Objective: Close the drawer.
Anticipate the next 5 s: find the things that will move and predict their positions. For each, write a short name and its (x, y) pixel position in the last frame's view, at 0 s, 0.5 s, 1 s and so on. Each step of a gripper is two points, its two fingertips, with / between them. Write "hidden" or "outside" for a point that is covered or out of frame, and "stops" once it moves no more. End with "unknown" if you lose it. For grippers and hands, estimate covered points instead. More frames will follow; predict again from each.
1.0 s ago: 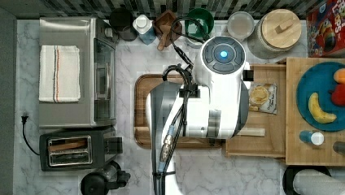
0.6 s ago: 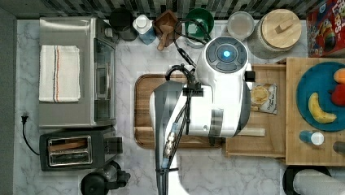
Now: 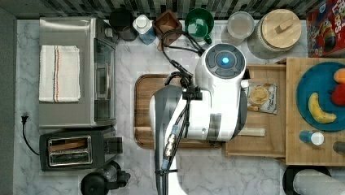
wooden drawer with black handle: (258, 110) (258, 110) (258, 110) (258, 110) (262, 110) (265, 110) (269, 110) (288, 110) (307, 110) (315, 110) (315, 110)
gripper: (210, 100)/(194, 90) (196, 103)/(176, 97) (178, 101)/(172, 100) (183, 98)/(179, 98) (201, 110)/(197, 110) (217, 111)/(213, 112) (221, 110)/(217, 111) (236, 109)/(232, 110) (263, 106)/(259, 107) (266, 106)/(262, 107) (266, 106)/(262, 107)

